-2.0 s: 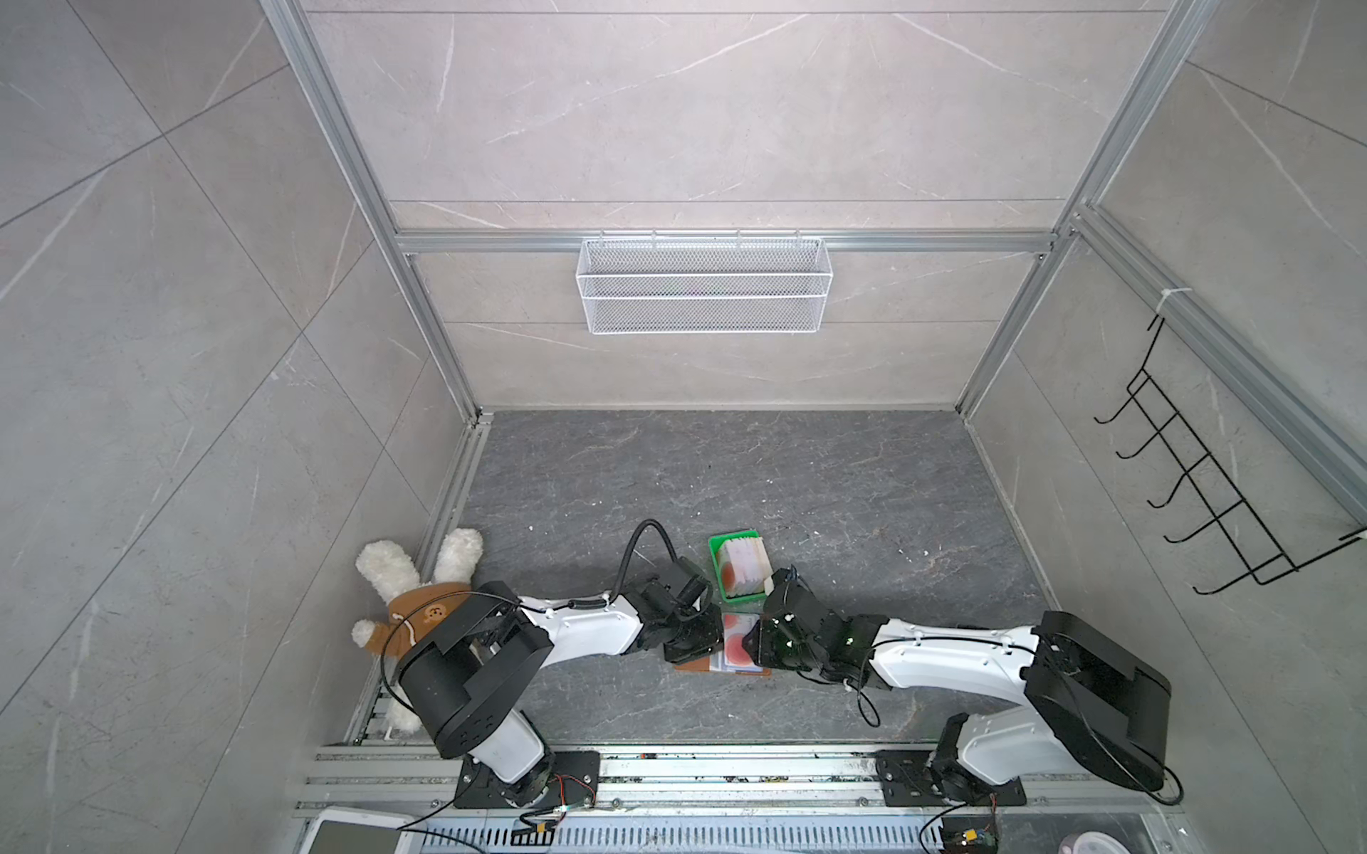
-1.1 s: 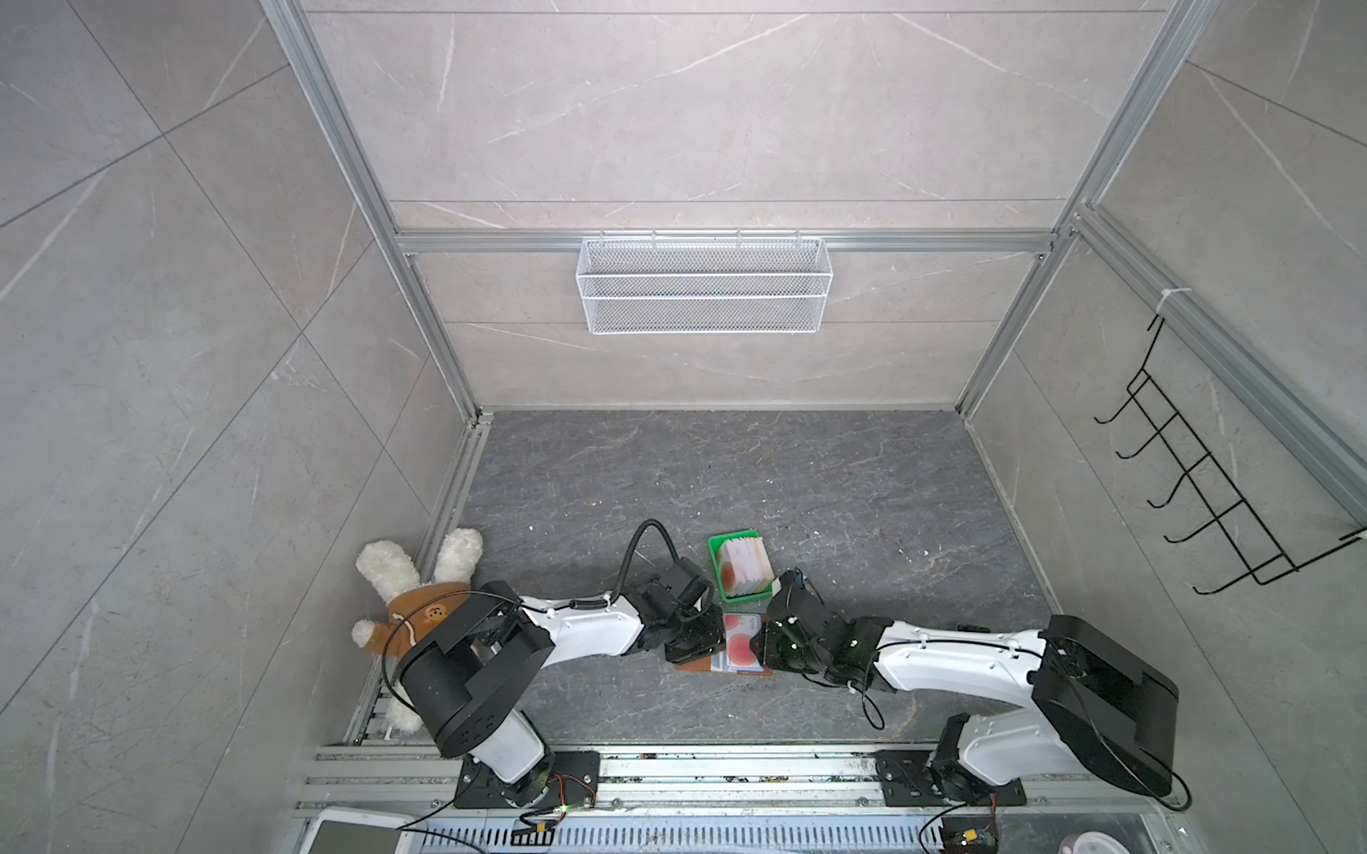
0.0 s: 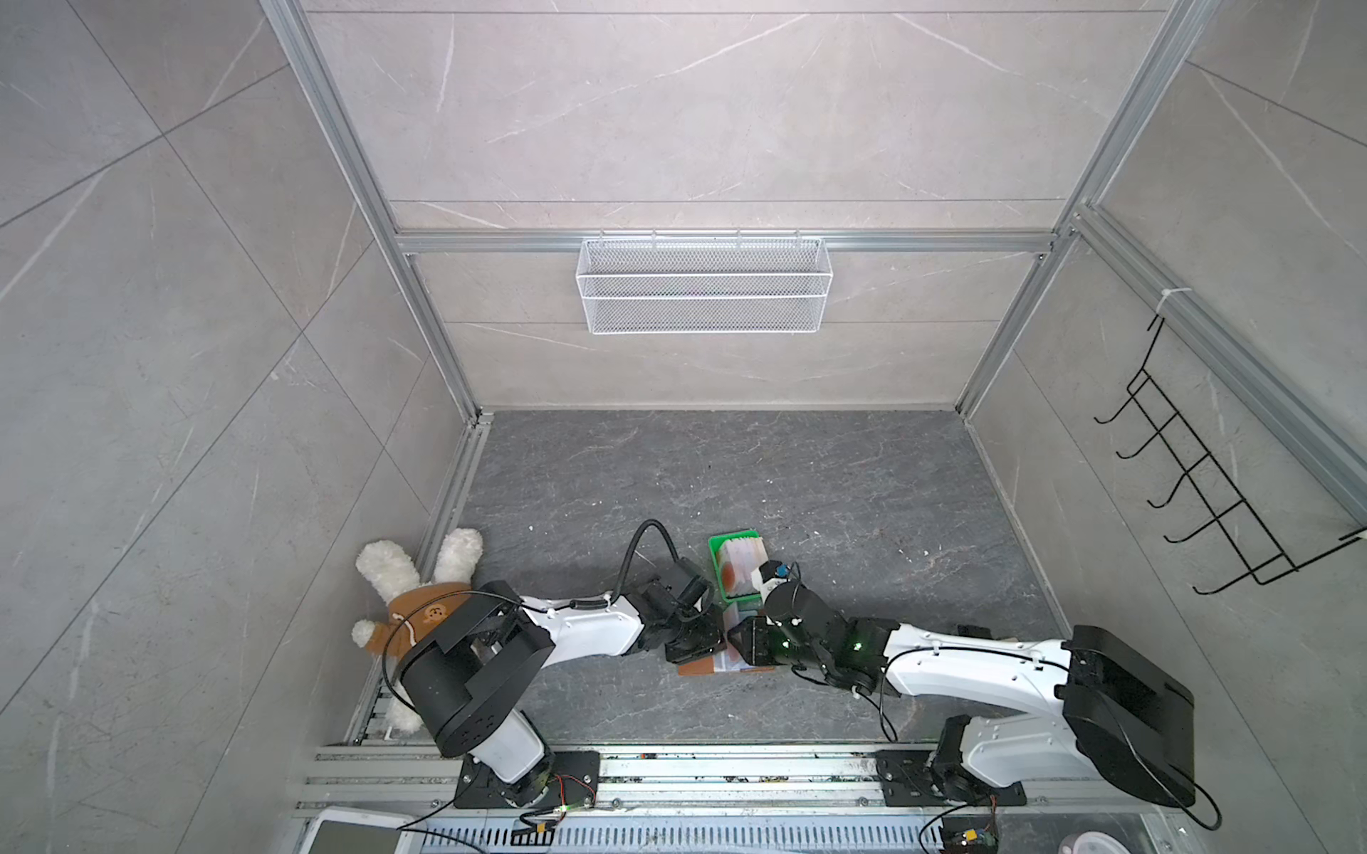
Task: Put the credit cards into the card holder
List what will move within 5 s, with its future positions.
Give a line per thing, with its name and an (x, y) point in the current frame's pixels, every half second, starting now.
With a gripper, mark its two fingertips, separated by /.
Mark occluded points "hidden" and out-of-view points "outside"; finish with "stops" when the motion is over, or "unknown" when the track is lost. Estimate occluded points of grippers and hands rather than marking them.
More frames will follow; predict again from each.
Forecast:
red and white credit card: (731, 636) (717, 638) (706, 641) stops
left gripper: (722, 643)/(718, 649) (716, 643)/(710, 651) (706, 644)/(701, 651) (686, 645)/(682, 652) (682, 637)/(679, 644) (693, 622)/(690, 629) (704, 600)/(701, 609) (712, 575)/(710, 586) (717, 569)/(714, 579) (721, 563)/(718, 572) (723, 559)/(719, 568)
right gripper: (726, 632)/(733, 643) (717, 635)/(723, 646) (710, 638)/(716, 648) (728, 636)/(734, 646) (754, 630)/(759, 641) (766, 620)/(770, 631) (771, 601)/(775, 611) (769, 576)/(773, 588) (756, 566)/(760, 579) (743, 555)/(747, 571) (735, 550)/(739, 568)

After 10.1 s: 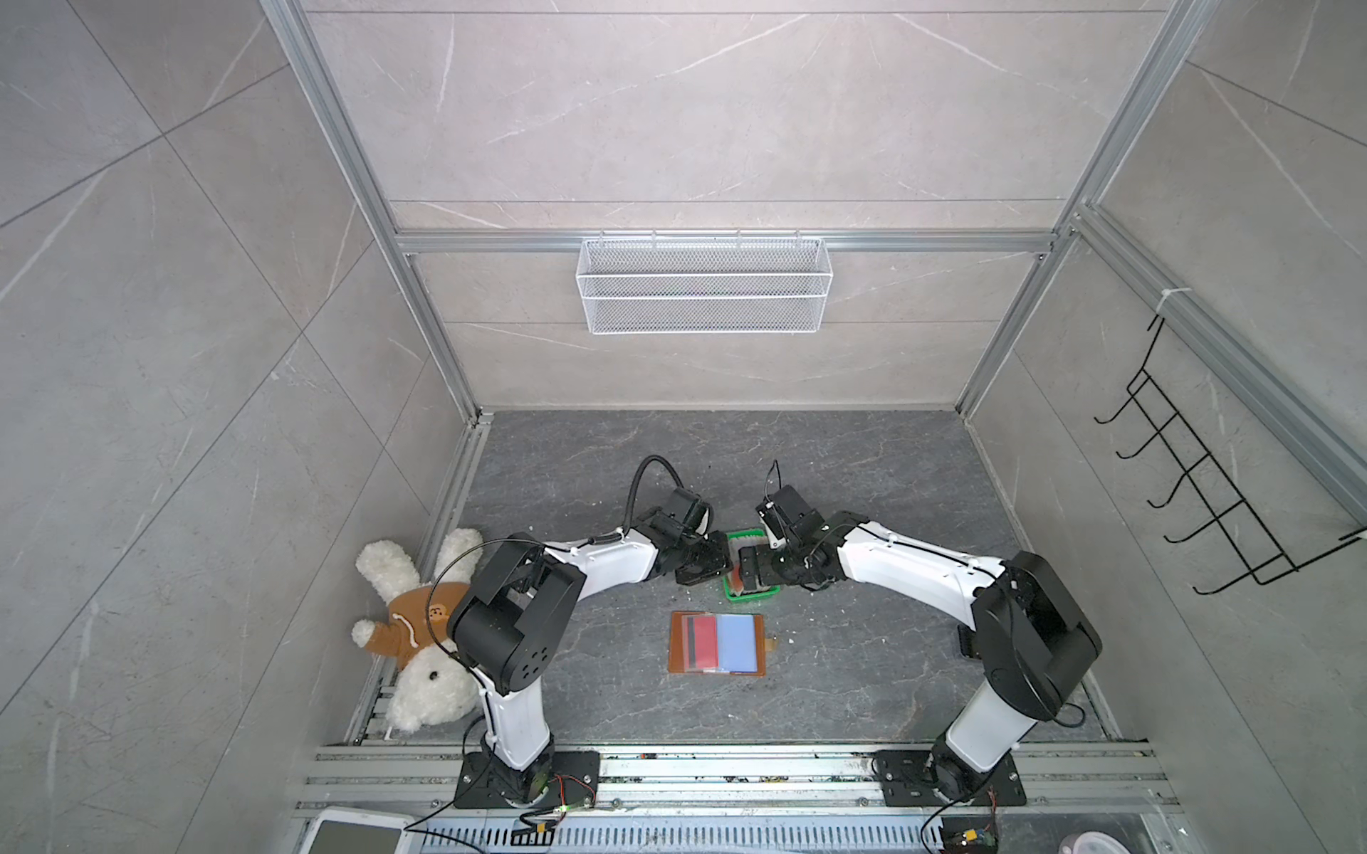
red and white credit card: (748, 566) (750, 566) (750, 566) (749, 566) (748, 569) (760, 586) (764, 598) stops
left gripper: (731, 559)/(726, 568) (733, 559)/(728, 568) (733, 559)/(728, 568) (729, 562)/(725, 570) (717, 578)/(712, 587) (723, 609)/(719, 617) (734, 623)/(730, 632) (745, 620)/(738, 632) (749, 612)/(740, 627) (754, 609)/(744, 624) (760, 606)/(750, 619)
right gripper: (739, 559)/(743, 583) (741, 562)/(748, 574) (741, 562)/(745, 576) (745, 563)/(748, 579) (761, 574)/(763, 582) (775, 594)/(777, 601) (781, 610)/(783, 616) stops

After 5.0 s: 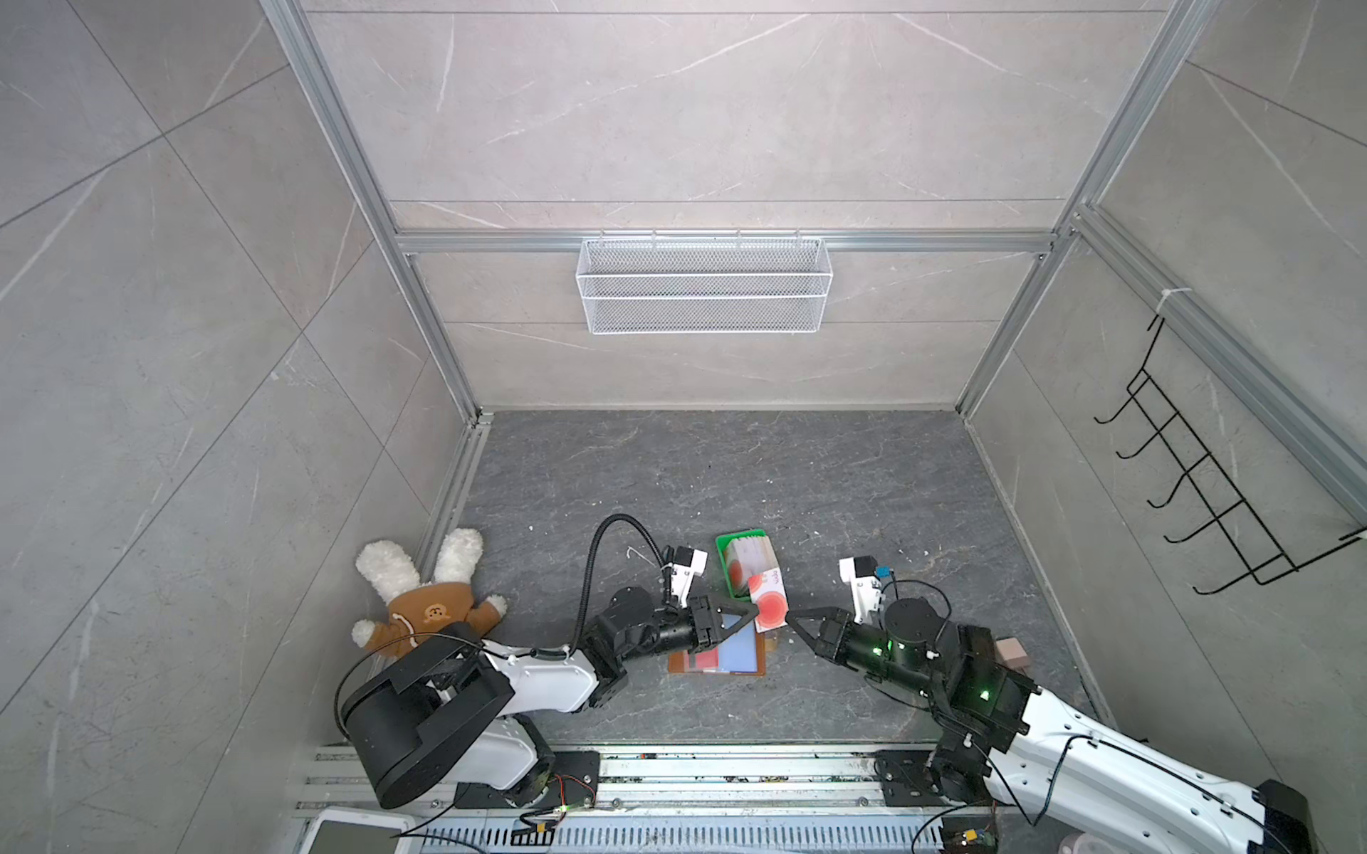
red and white credit card: (769, 600) (763, 598) (763, 600) (739, 615) (718, 630) (709, 639) stops
left gripper: (760, 606)/(750, 619) (760, 606)/(756, 613) (754, 606)/(752, 611) (731, 622)/(729, 626) (712, 635)/(710, 639) stops
right gripper: (784, 615)/(786, 619) (780, 613)/(782, 619) (780, 615)/(782, 626) (772, 633)/(775, 642) (766, 647)/(769, 656) stops

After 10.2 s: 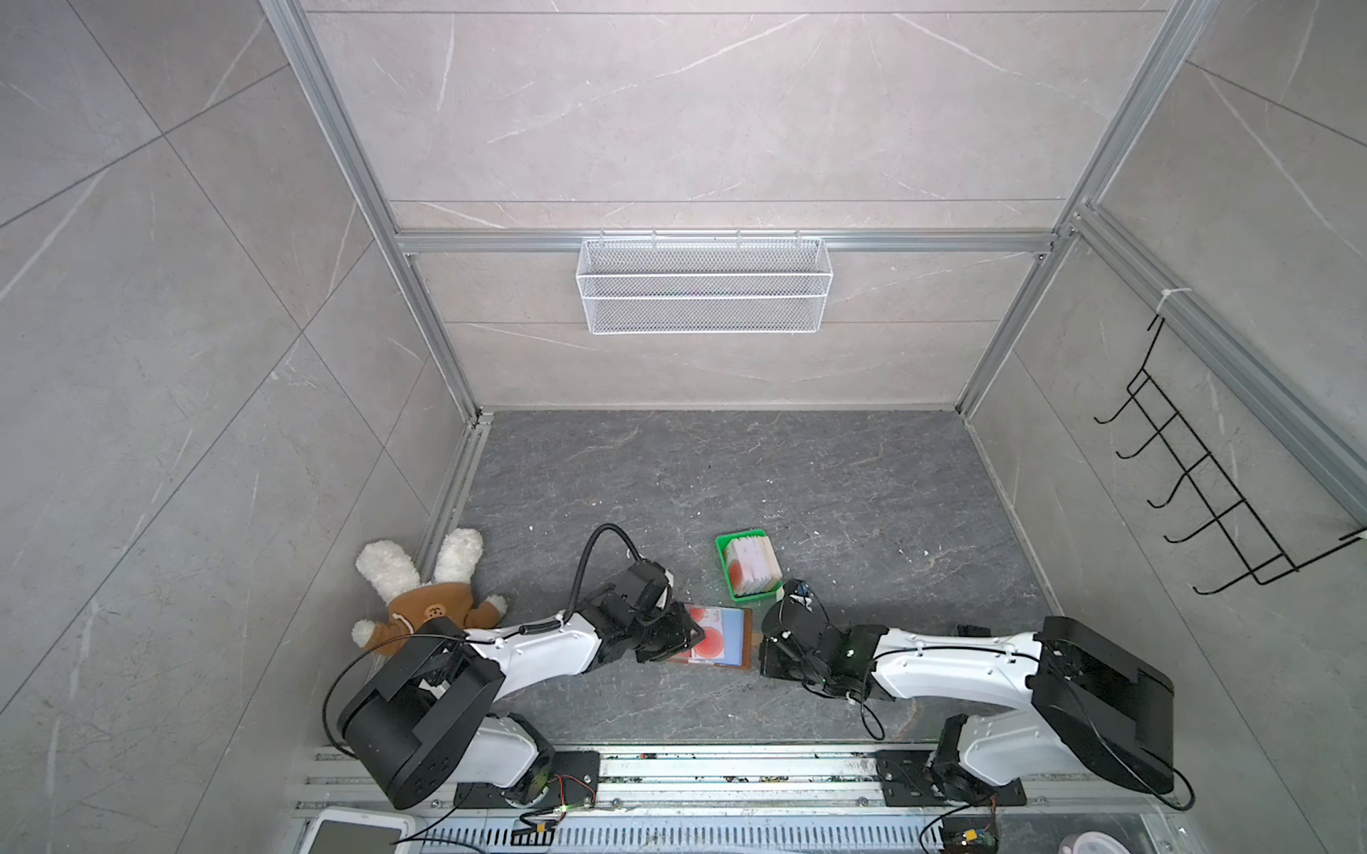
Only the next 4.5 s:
red and white credit card: (707, 636) (707, 636) (707, 634) (709, 634) (714, 634) (719, 636) (725, 638) (730, 640) stops

